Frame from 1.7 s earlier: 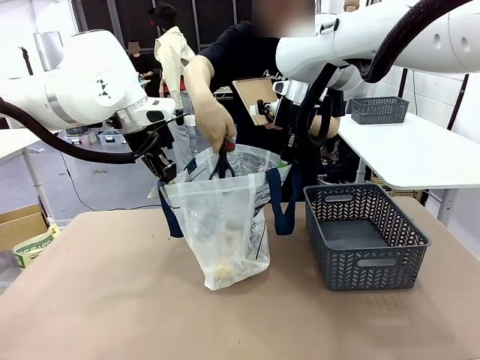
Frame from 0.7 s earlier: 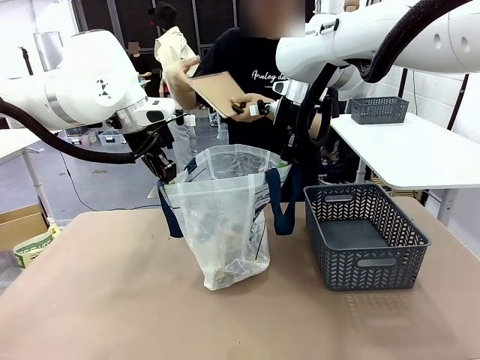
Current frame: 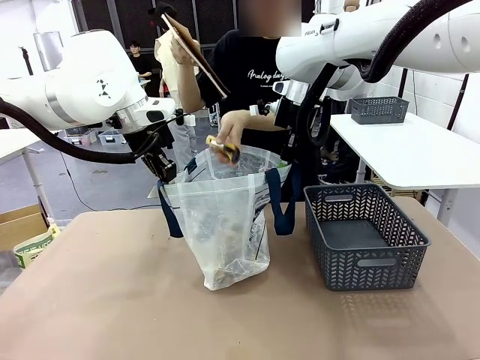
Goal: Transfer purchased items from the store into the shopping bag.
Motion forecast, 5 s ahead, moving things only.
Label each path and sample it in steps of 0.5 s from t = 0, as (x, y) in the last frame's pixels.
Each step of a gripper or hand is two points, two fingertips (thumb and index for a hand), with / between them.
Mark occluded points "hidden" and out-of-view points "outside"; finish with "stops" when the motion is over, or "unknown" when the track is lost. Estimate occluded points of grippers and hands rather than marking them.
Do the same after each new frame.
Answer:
brown spiral notebook: (195, 56) (206, 92) (218, 129) (226, 172) (223, 223) (222, 227) stops
hand on the left: (197, 46)/(183, 43) (208, 82)/(197, 87) (220, 119)/(211, 131) (229, 144)/(221, 160) (234, 131)/(221, 141) (253, 150)/(245, 158) (239, 169)/(234, 178) (242, 171)/(237, 180) (239, 172)/(233, 181) (234, 173)/(228, 182) (233, 173)/(227, 182)
hand on the right: (218, 142)/(224, 160) (242, 139)/(244, 152) (265, 136)/(263, 144) (284, 134)/(278, 138) (291, 137)/(287, 143) (328, 154)/(331, 161) (343, 184)/(349, 192) (331, 191)/(336, 200) (331, 188)/(338, 191) (334, 183)/(343, 183) (336, 183)/(343, 189)

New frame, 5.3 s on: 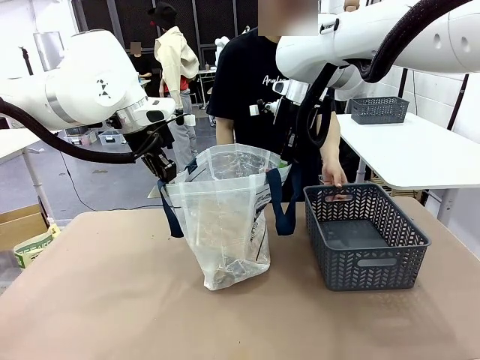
translucent shopping bag with blue handles: (226, 213) (226, 213) (226, 213) (226, 213) (226, 213) (226, 212) (228, 211) (229, 211) (232, 210) (235, 209) (236, 210)
dark gray plastic basket: (364, 238) (370, 223) (371, 200) (370, 176) (376, 156) (387, 142) (396, 131) (401, 121) (412, 122) (425, 124) (428, 129)
hand on the left: (233, 173)/(227, 182) (236, 170)/(231, 179) (265, 163)/(263, 174) (301, 155)/(302, 169) (323, 144)/(329, 158) (339, 129)/(346, 148) (355, 120)/(362, 141) (367, 119)/(377, 136) (386, 119)/(396, 134) (407, 119)/(415, 133) (410, 122)/(418, 137)
hand on the right: (338, 186)/(343, 196) (344, 173)/(347, 185) (342, 158)/(345, 169) (337, 143)/(342, 153) (340, 130)/(339, 138) (350, 120)/(344, 127) (359, 113)/(352, 120) (363, 111)/(356, 117) (377, 112)/(371, 118) (395, 114)/(389, 120) (397, 117)/(391, 122)
robot's left gripper: (174, 192)/(174, 192) (174, 192)/(174, 192) (174, 192)/(174, 192) (174, 192)/(174, 192) (174, 192)/(174, 192) (177, 190)/(176, 190) (188, 184)/(188, 184) (198, 181)/(198, 181) (214, 177)/(214, 177) (215, 177)/(214, 177) (224, 177)/(224, 177)
robot's right gripper: (281, 173)/(281, 173) (281, 173)/(281, 173) (281, 173)/(281, 173) (281, 173)/(281, 173) (281, 173)/(281, 173) (276, 171)/(276, 171) (262, 164)/(262, 165) (253, 162)/(253, 163) (246, 159)/(245, 160) (246, 160)/(245, 160) (241, 159)/(240, 159)

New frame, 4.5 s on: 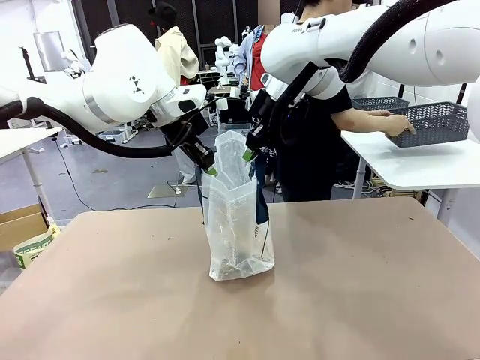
dark gray plastic basket: (425, 124) (428, 129) (431, 134) stops
hand on the left: (407, 119)/(415, 133) (410, 122)/(418, 137) (413, 126)/(421, 141) (406, 127)/(411, 136) (347, 166)/(345, 172) (336, 181)/(330, 188) (335, 184)/(330, 191) (335, 187)/(329, 193) (334, 189)/(329, 196) (329, 191)/(323, 197) (328, 192)/(321, 198)
hand on the right: (395, 114)/(389, 120) (397, 117)/(391, 122) (399, 120)/(393, 125) (381, 122)/(375, 125) outside outside outside outside outside outside outside
robot's left gripper: (215, 177)/(214, 177) (224, 177)/(224, 177) (235, 175)/(235, 175) (241, 176)/(241, 176) (241, 177)/(241, 176) (241, 177)/(241, 176) (244, 178)/(239, 175) (246, 175)/(238, 169) (247, 173)/(237, 169) (247, 171)/(237, 167) (248, 169)/(237, 164)
robot's right gripper: (246, 160)/(245, 160) (241, 159)/(240, 159) (234, 156)/(233, 156) (228, 156)/(227, 156) stops

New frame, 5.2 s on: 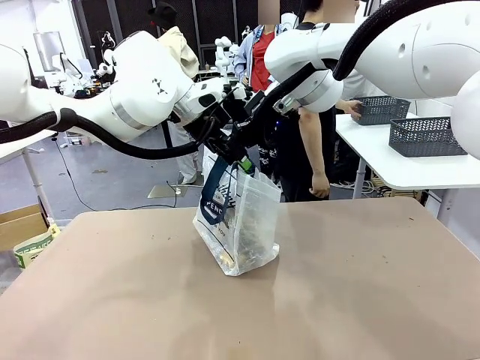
dark gray plastic basket: (380, 110) (397, 110) (406, 115) (407, 121) stops
hand on the left: (329, 191)/(322, 197) (330, 191)/(323, 197) (328, 192)/(321, 198) (327, 193)/(320, 199) (328, 193)/(321, 199) (326, 192)/(320, 198) (326, 194)/(321, 200) (328, 193)/(322, 200) (326, 193)/(320, 199) (308, 192)/(303, 197) (273, 178)/(278, 186)
second person's hand: (361, 103)/(361, 115) (373, 101)/(373, 114) (382, 105)/(381, 118) (382, 111)/(381, 125) (381, 112)/(379, 127) (373, 108)/(372, 124) outside outside outside outside outside
robot's left gripper: (249, 168)/(236, 164) (251, 165)/(229, 164) (255, 162)/(231, 165) (256, 158)/(231, 161) (254, 165)/(227, 169) (257, 165)/(229, 170) (256, 162)/(228, 168) (249, 169)/(227, 172) (240, 169)/(232, 170) (235, 170)/(235, 170) (236, 171)/(235, 171)

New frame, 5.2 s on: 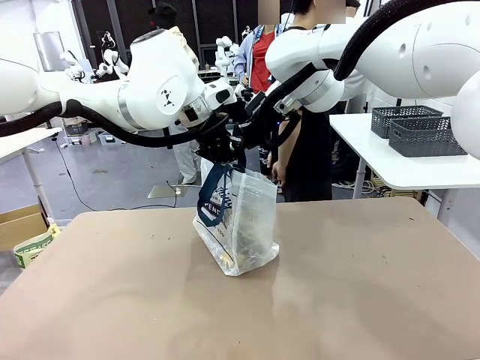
translucent shopping bag with blue handles: (236, 213) (236, 213) (236, 213) (236, 213) (236, 213) (236, 213) (236, 213) (229, 209) (195, 186) (153, 192) (110, 208)
hand on the left: (274, 177)/(278, 185) (271, 173)/(275, 184) (272, 178)/(277, 189) (282, 186)/(284, 196) (293, 194)/(292, 201) (298, 195)/(297, 201) (303, 196)/(302, 201) (312, 196)/(309, 201) (313, 196)/(315, 200) stops
robot's left gripper: (236, 171)/(235, 171) (236, 171)/(235, 171) (236, 171)/(235, 171) (236, 170)/(235, 171) (236, 170)/(235, 171) (236, 171)/(235, 171) (236, 171)/(235, 171) (229, 168)/(228, 168) (191, 140)/(191, 140) (136, 131)/(135, 131) (89, 151)/(89, 151)
robot's right gripper: (229, 156)/(229, 156) (230, 156)/(227, 155) (240, 148)/(226, 141) (259, 137)/(241, 128) (288, 140)/(271, 134) (311, 139)/(304, 138) (307, 143)/(305, 148) stops

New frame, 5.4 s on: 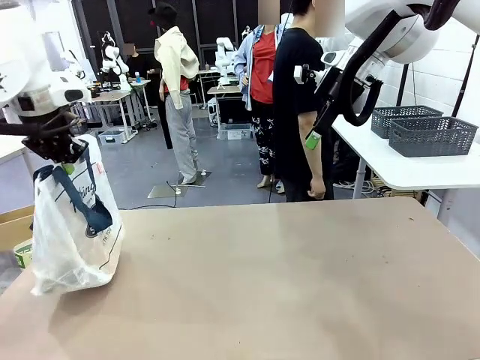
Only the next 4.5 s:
translucent shopping bag with blue handles: (76, 220) (79, 229) (79, 233) (79, 233) (78, 233) stops
robot's left gripper: (70, 171)/(69, 171) (65, 184)/(65, 184) (66, 188)/(65, 188) (65, 188)/(65, 188) (72, 189)/(58, 186) (76, 181)/(46, 176) (77, 167)/(39, 161) (76, 158)/(38, 152) stops

